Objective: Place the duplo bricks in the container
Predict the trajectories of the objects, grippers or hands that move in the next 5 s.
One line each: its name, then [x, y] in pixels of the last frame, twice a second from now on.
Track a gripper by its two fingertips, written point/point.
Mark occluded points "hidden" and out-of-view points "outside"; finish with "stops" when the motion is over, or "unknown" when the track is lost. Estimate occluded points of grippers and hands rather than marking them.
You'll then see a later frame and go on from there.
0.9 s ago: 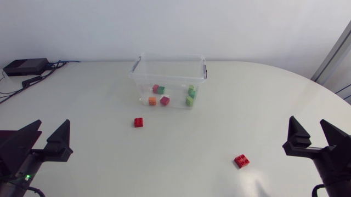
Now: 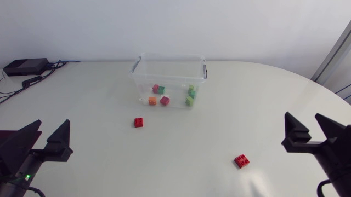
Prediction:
red duplo brick: [138, 123] [138, 123] [138, 123] [138, 123] [138, 123] [138, 123] [139, 113] [141, 90] [143, 79] [148, 85] [152, 91]
red duplo brick: [241, 161] [241, 161] [241, 161] [235, 156] [228, 150] [225, 148] [225, 148] hidden hidden hidden [219, 106]
clear plastic ruler: hidden hidden [299, 194] [280, 183] [270, 177] hidden hidden hidden hidden hidden hidden
robot's left gripper: [43, 123]/[74, 123] [48, 123]/[77, 124] [74, 115]/[100, 117] [108, 118]/[129, 123] [125, 116]/[144, 118] [129, 122]/[146, 124] [137, 125]/[145, 125] [138, 102]/[146, 102] [140, 76]/[147, 75] [140, 53]/[147, 53] [139, 65]/[155, 65]
robot's right gripper: [281, 115]/[313, 117] [263, 114]/[291, 114] [252, 137]/[276, 134] [242, 158]/[263, 151] [231, 164]/[250, 152] [226, 162]/[241, 147] [223, 160]/[235, 145] [219, 156]/[228, 144] [224, 149]/[228, 144] [220, 131]/[225, 125] [214, 107]/[220, 103]

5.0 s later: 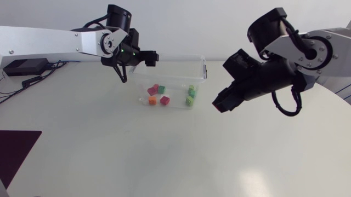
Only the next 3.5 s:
red duplo brick: [219, 106] [207, 76] [194, 66] [169, 91] [166, 92] [163, 93] stops
lime green duplo brick: [189, 101] [189, 101] [188, 101] [182, 101] [179, 101] [176, 102] stops
robot's left gripper: [139, 65]/[155, 65] [122, 53]/[146, 54] [99, 78]/[124, 82] [65, 89]/[94, 94] [38, 95]/[70, 101] [19, 100]/[55, 105] [17, 107]/[53, 110] [37, 118]/[69, 120]
robot's right gripper: [214, 107]/[220, 103] [200, 75]/[206, 72] [192, 60]/[199, 58] [180, 64]/[197, 57] [217, 57]/[240, 50] [267, 69]/[298, 64] [288, 96]/[324, 92] [279, 117]/[311, 116]

